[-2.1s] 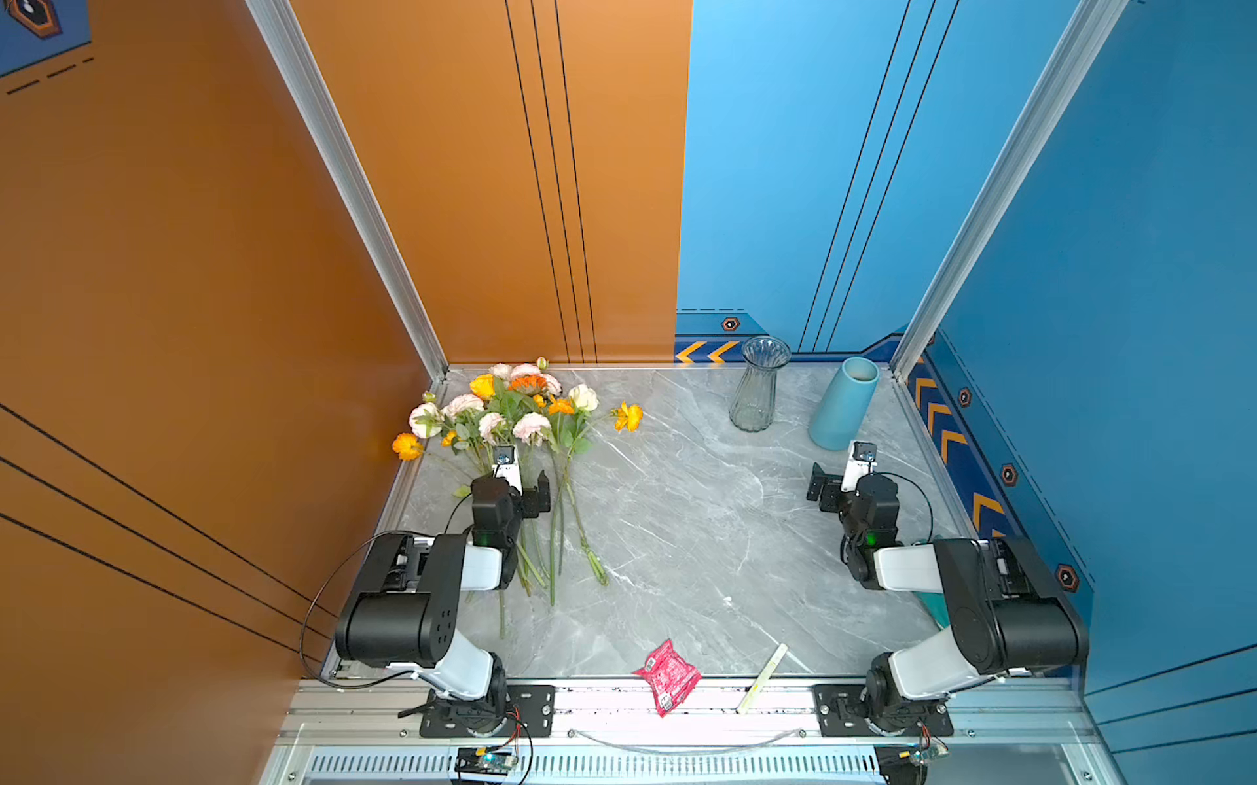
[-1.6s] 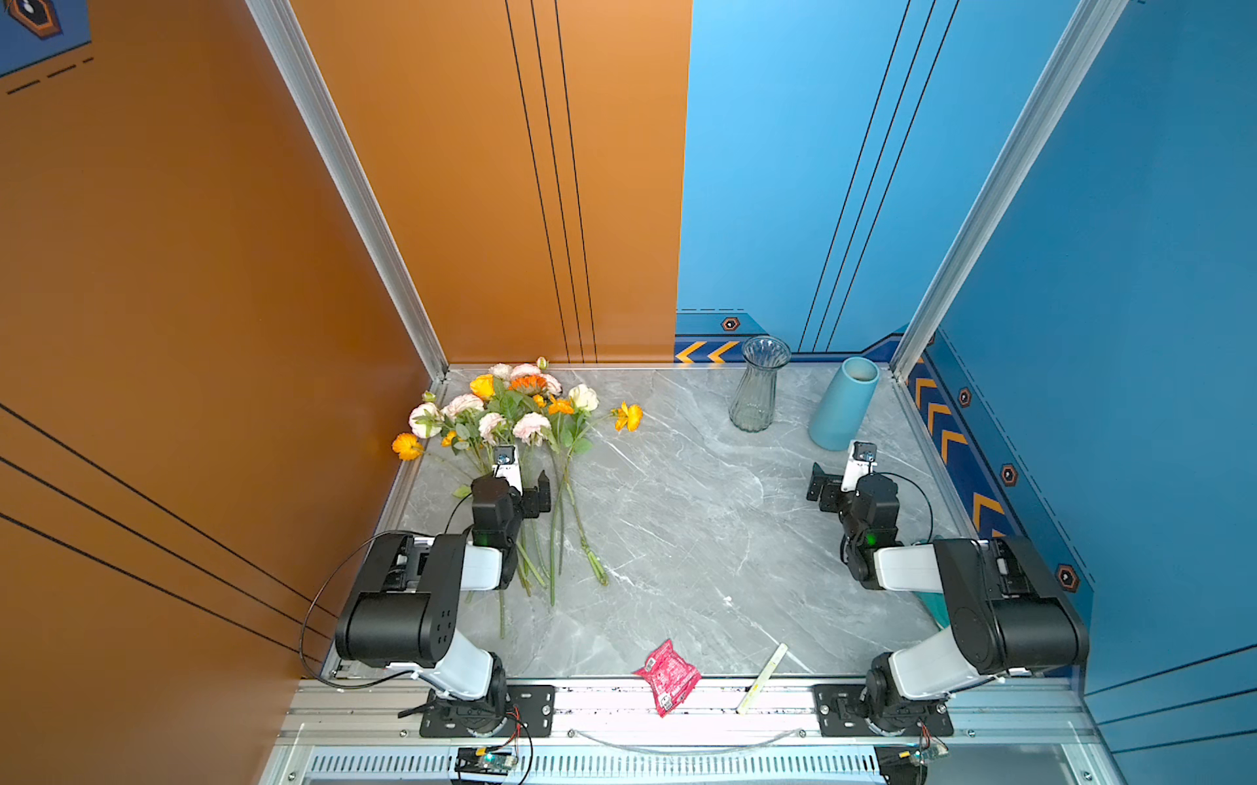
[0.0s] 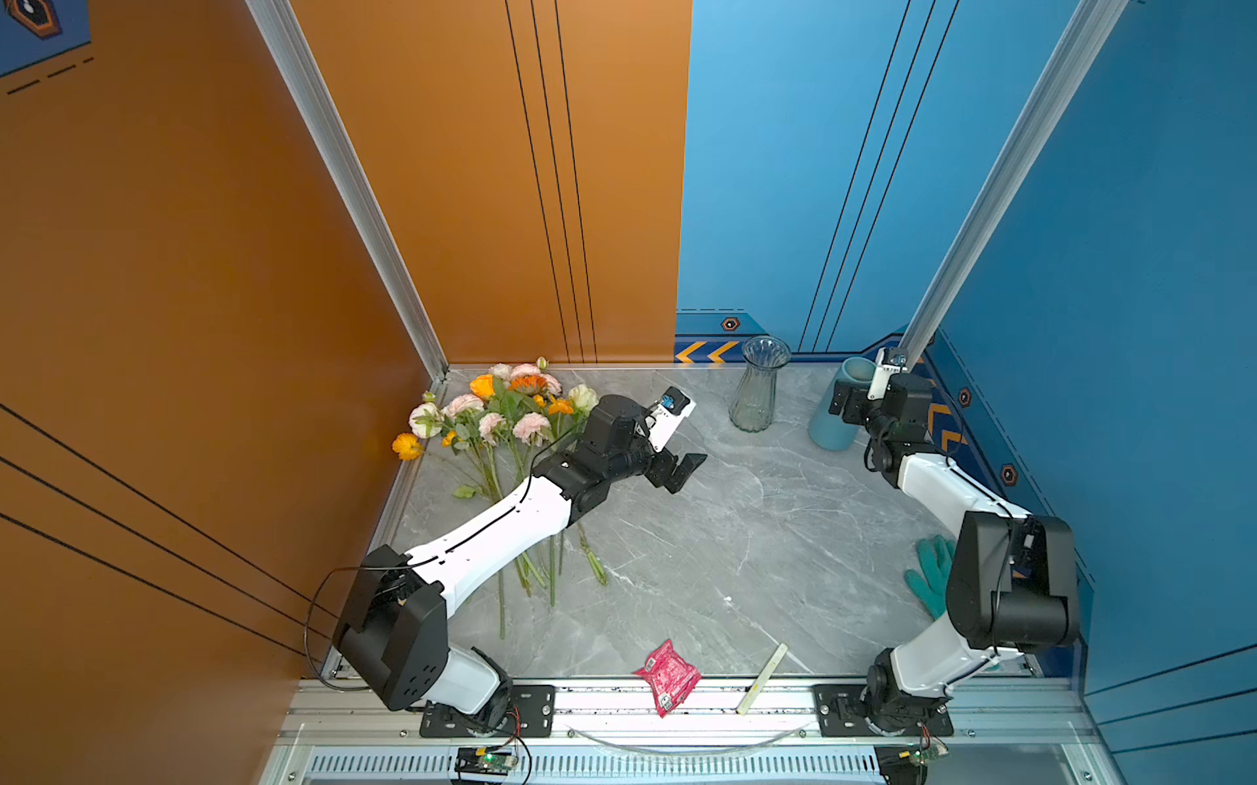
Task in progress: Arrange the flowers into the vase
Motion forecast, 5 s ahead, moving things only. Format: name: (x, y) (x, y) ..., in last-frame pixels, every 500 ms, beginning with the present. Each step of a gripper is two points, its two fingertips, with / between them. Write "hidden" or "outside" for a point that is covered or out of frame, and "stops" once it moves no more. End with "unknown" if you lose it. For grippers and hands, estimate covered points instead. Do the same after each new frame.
teal ceramic vase: (843, 404) (843, 404) (843, 404) (799, 431) (726, 466) (690, 491) stops
robot's left gripper: (668, 421)/(704, 457) (670, 416)/(706, 452) (669, 417)/(706, 453) (655, 432)/(695, 467) (585, 503)/(632, 515) (588, 517)/(629, 522) (597, 511)/(637, 516) (593, 495)/(632, 497) (566, 513)/(585, 508) (569, 507)/(582, 503) (574, 502)/(577, 501)
robot's right gripper: (837, 383)/(887, 390) (832, 375)/(876, 381) (832, 376)/(870, 381) (806, 400)/(846, 400) (711, 445)/(746, 431) (665, 481)/(698, 458) (663, 480)/(698, 456) (662, 471)/(705, 444) (695, 522)/(737, 489) (672, 562)/(712, 526) (643, 566)/(681, 528)

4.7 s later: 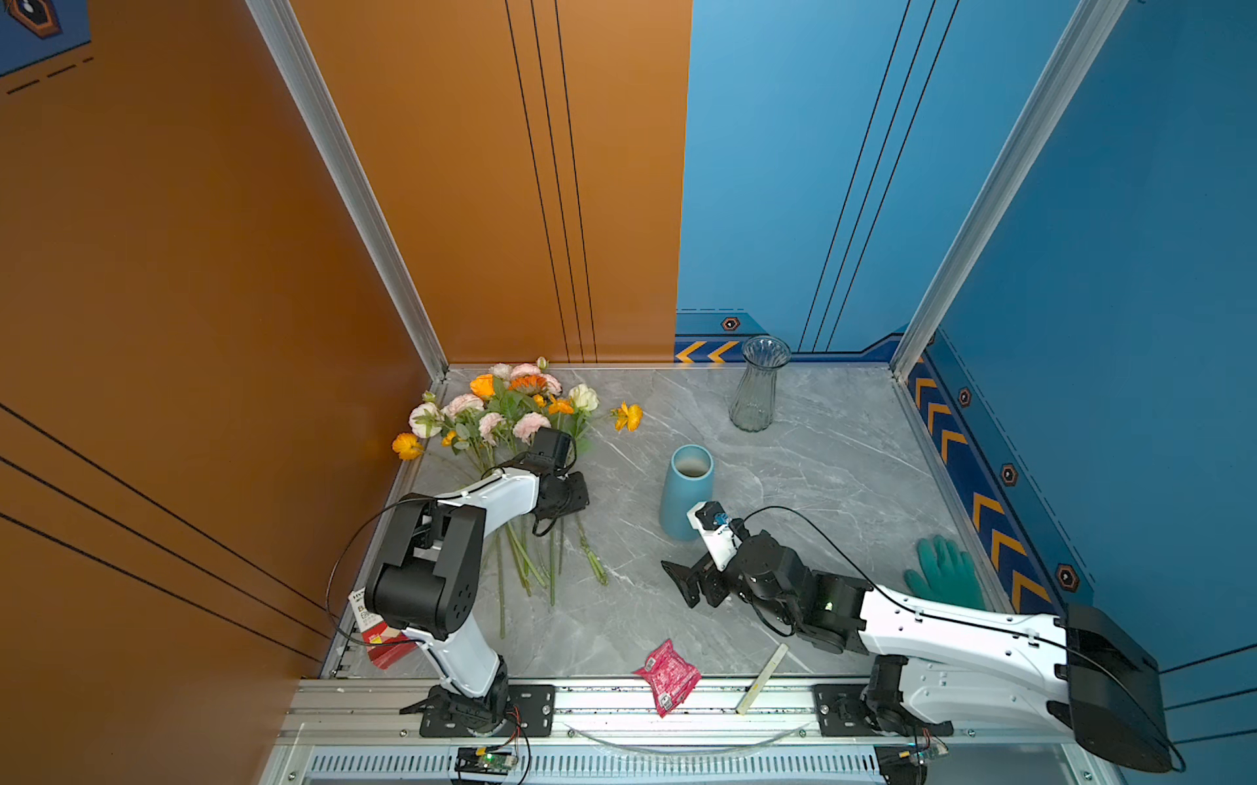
yellow-orange poppy stem: (583, 455) (585, 457) (575, 434) (580, 409) (579, 416) (554, 423) (524, 429) (484, 420) (458, 374) (475, 328) (550, 263)
white rose: (568, 455) (572, 455) (558, 424) (568, 391) (562, 394) (543, 402) (529, 412) (531, 425) (557, 445) (586, 455) (605, 457)
robot's left gripper: (570, 504)/(582, 500) (571, 500)/(573, 500) (557, 480)/(560, 479) (563, 466)/(565, 465) (557, 488)/(559, 487) (549, 492)/(551, 491) (508, 497)/(511, 496) (474, 480)/(477, 479) (466, 446)/(468, 445) (487, 432)/(489, 431) (525, 329)/(528, 329)
robot's right gripper: (663, 565)/(702, 528) (638, 568)/(677, 529) (632, 568)/(670, 529) (602, 548)/(641, 511) (553, 524)/(592, 498) (563, 493)/(564, 493) (557, 500)/(559, 498) (567, 505)/(569, 504) (568, 509)/(570, 509) (559, 519)/(587, 505) (610, 509)/(654, 479)

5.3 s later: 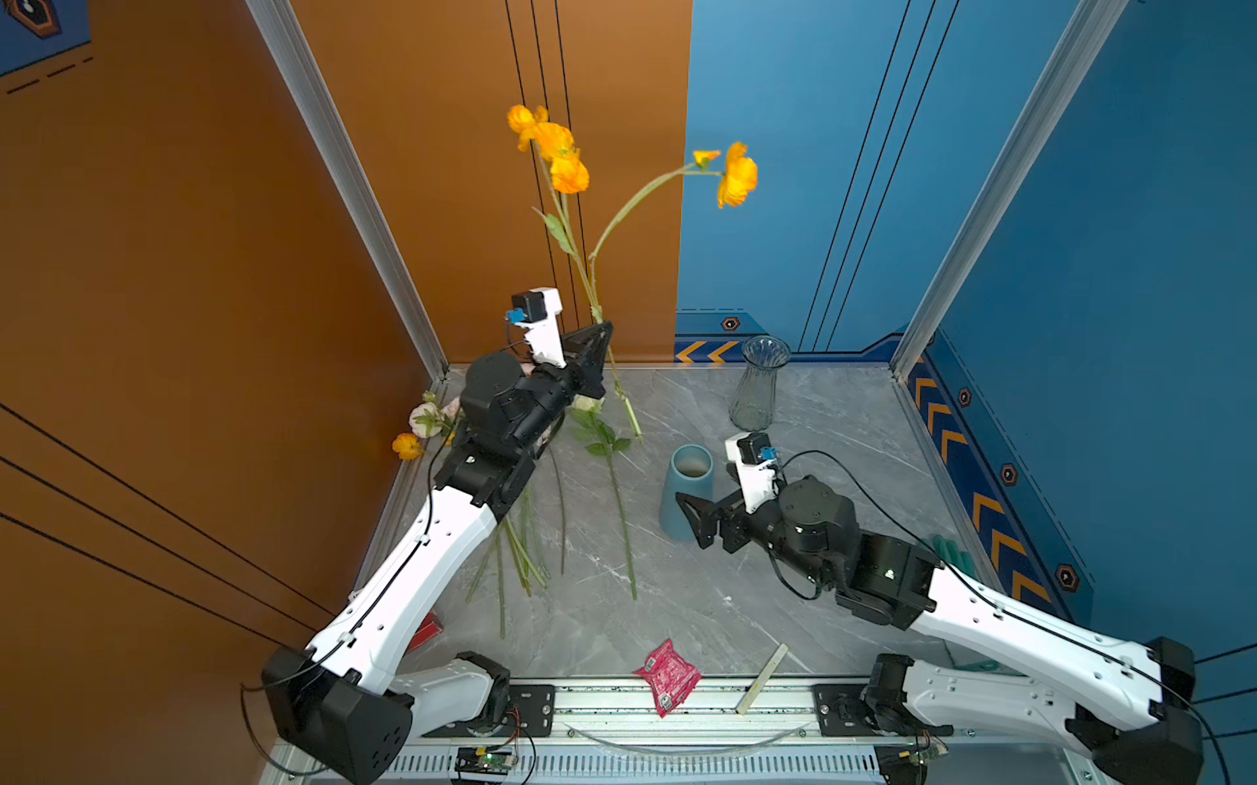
yellow-orange poppy stem: (613, 220) (748, 275) (755, 339) (744, 398) (727, 385) stops
white rose: (605, 457) (605, 457) (605, 457) (605, 457) (605, 457) (605, 457) (604, 451) (598, 400) (591, 349) (607, 263) (638, 247)
robot's left gripper: (608, 325)/(611, 325) (692, 361)/(694, 363) (700, 410)/(702, 411) (697, 436)/(705, 441) (662, 443)/(682, 451) (614, 492)/(627, 488) (622, 505)/(631, 501) (628, 496)/(629, 495) (608, 436)/(610, 436) (638, 395)/(640, 396) (682, 353)/(685, 355)
robot's right gripper: (678, 497)/(726, 469) (743, 504)/(792, 484) (730, 511)/(777, 490) (725, 513)/(771, 492) (712, 531)/(755, 504) (668, 553)/(710, 521) (641, 556)/(683, 524) (638, 558)/(680, 525) (642, 540)/(685, 511) (691, 521)/(736, 499) (713, 518)/(759, 499)

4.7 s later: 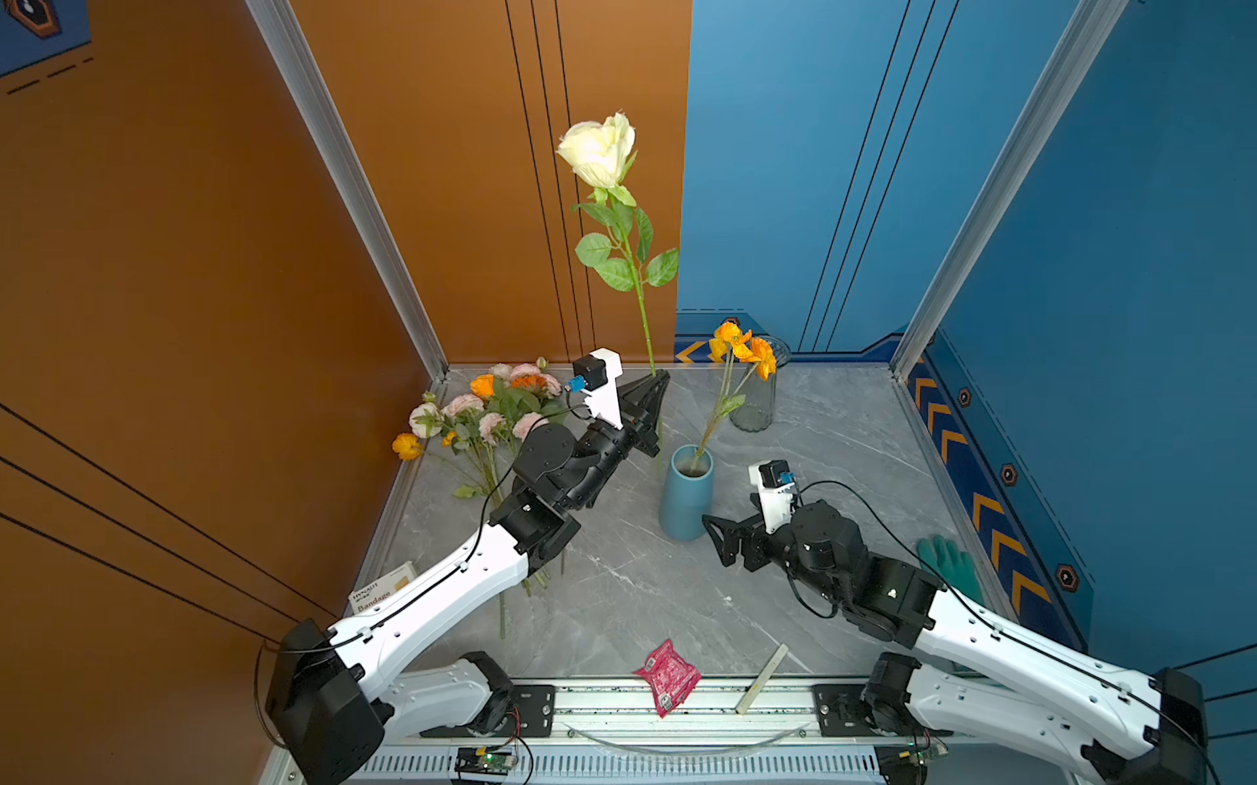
white rose: (623, 230) (652, 262) (670, 303) (689, 353) (688, 361) stops
pink peony stem: (517, 465) (517, 465) (517, 465) (517, 465) (517, 465) (517, 465) (517, 465) (517, 465) (517, 465) (519, 443) (528, 403)
robot's left gripper: (665, 374)/(668, 375) (688, 367)/(690, 368) (695, 411)/(697, 412) (696, 436)/(702, 438) (679, 441)/(695, 448) (577, 448)/(594, 447) (538, 511)/(551, 508) (525, 525)/(539, 520) (533, 527)/(538, 525) (536, 504)/(538, 502) (558, 458)/(560, 457)
robot's right gripper: (704, 519)/(749, 498) (716, 516)/(762, 498) (707, 520)/(753, 502) (705, 521)/(750, 502) (702, 526)/(746, 505) (664, 543)/(709, 514) (613, 567)/(655, 536) (599, 571)/(640, 539) stops

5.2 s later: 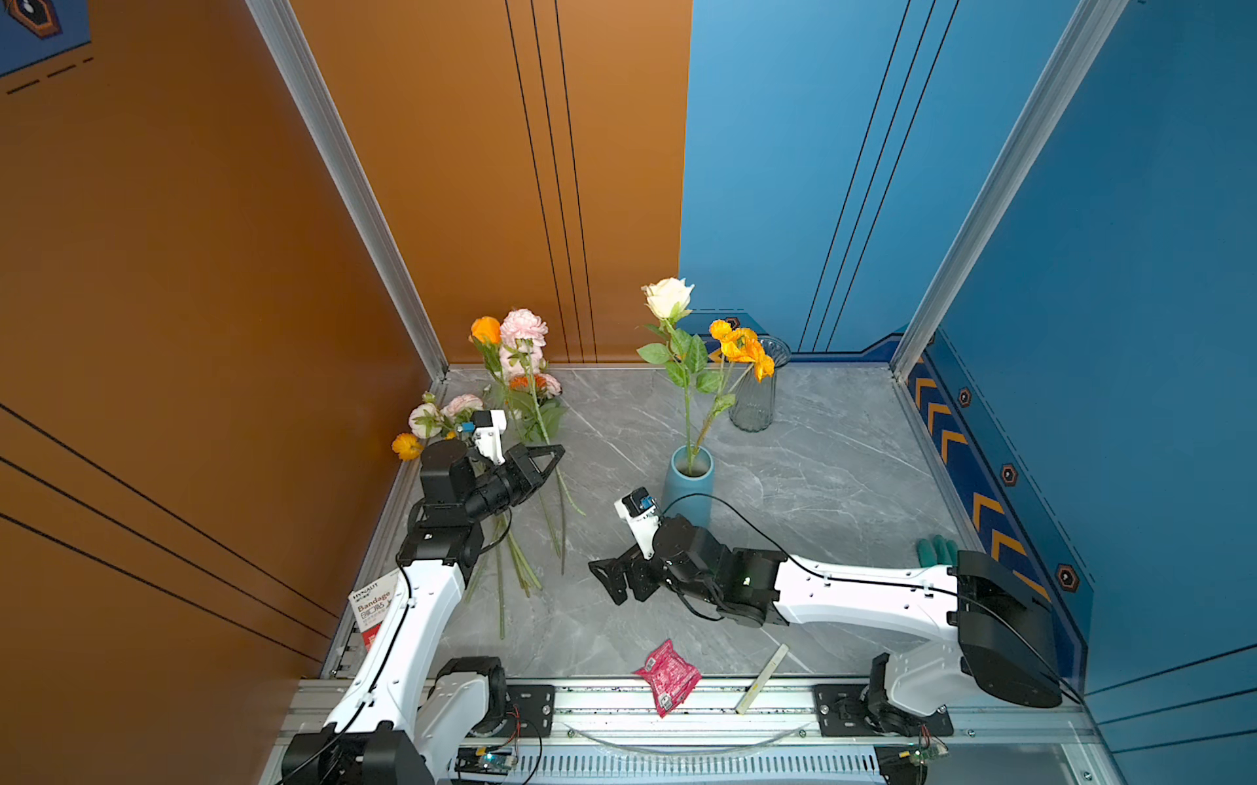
pink peony stem: (532, 385) (524, 371) (569, 301) (697, 287) (703, 319) (694, 346) (697, 379) (691, 401) (673, 406) stops
robot's left gripper: (560, 450)/(561, 449) (558, 448)/(559, 448) (602, 406)/(604, 406) (688, 407)/(691, 409) (690, 423)/(692, 424) (685, 436)/(687, 438) (683, 444)/(690, 449) (666, 451)/(683, 462) (582, 444)/(609, 447) (549, 488)/(566, 481) (555, 477)/(567, 472)
robot's right gripper: (591, 565)/(632, 533) (572, 534)/(614, 506) (639, 528)/(683, 498) (747, 499)/(796, 486) (740, 507)/(788, 493) (724, 513)/(771, 496) (724, 513)/(771, 496) (723, 516)/(769, 498) (701, 533)/(743, 504) (659, 555)/(699, 521) (642, 551)/(683, 520)

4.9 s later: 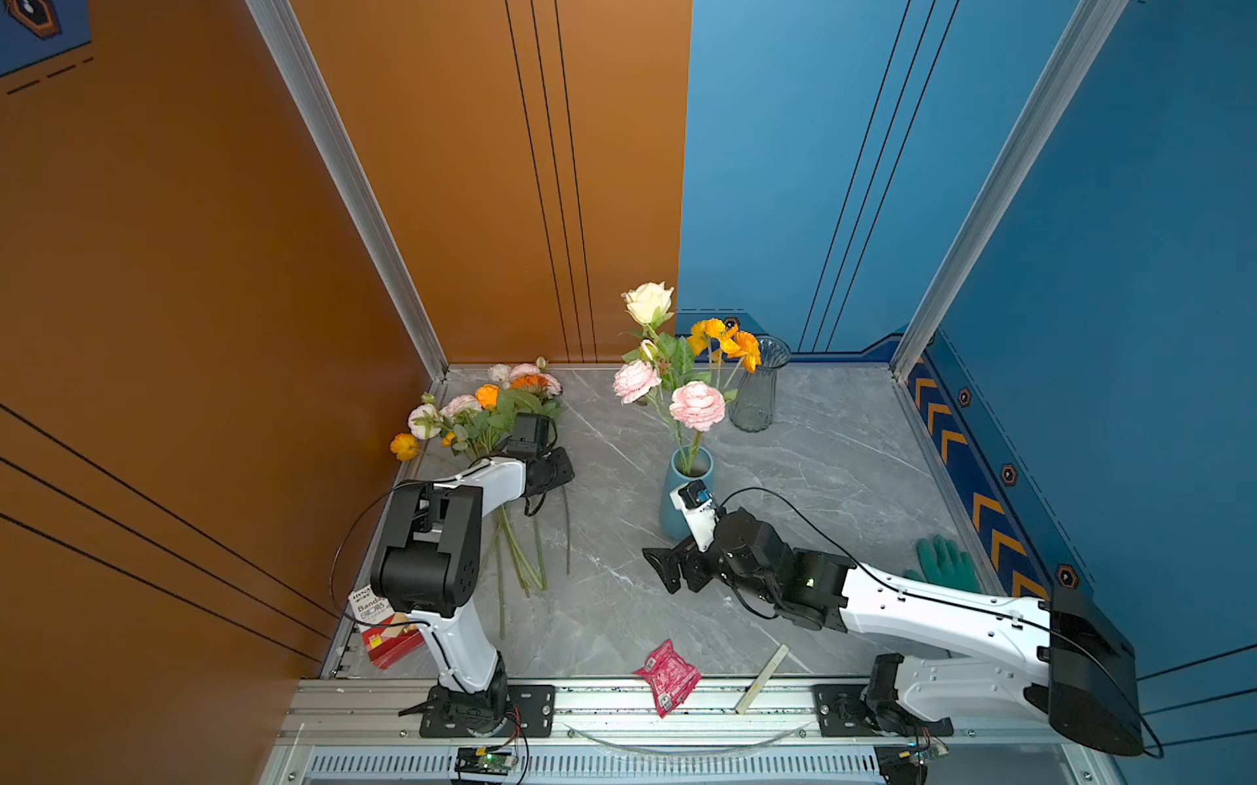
orange sunflower: (534, 428) (528, 411) (522, 395) (527, 360) (552, 327) (544, 287) (593, 302) (628, 322) (654, 344) (647, 417) (626, 394)
robot's left gripper: (554, 475)/(568, 469) (562, 472)/(564, 472) (552, 458)/(554, 457) (553, 428)/(555, 428) (602, 415)/(604, 416) (636, 382)/(637, 384) (674, 390)/(676, 391) (690, 400)/(692, 402) (693, 428)/(695, 430) (686, 436)/(696, 444) (650, 436)/(689, 465)
robot's right gripper: (644, 552)/(685, 520) (637, 548)/(678, 517) (639, 545)/(679, 513) (662, 531)/(704, 503) (699, 524)/(744, 501) stops

